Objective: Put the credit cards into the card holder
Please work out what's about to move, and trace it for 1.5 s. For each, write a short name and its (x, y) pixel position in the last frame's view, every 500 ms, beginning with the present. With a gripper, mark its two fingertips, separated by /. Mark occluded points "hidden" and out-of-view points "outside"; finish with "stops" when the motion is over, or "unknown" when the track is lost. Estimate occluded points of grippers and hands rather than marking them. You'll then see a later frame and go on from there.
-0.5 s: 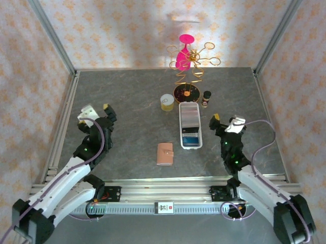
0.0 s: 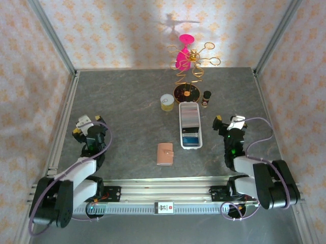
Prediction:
robot's left gripper: (78, 128)/(95, 118) (84, 118)/(102, 111) (88, 116)/(105, 111) (87, 116)/(105, 110)
robot's right gripper: (220, 117)/(238, 121) (218, 113)/(236, 115) (220, 110)/(237, 113) (220, 110)/(237, 114)

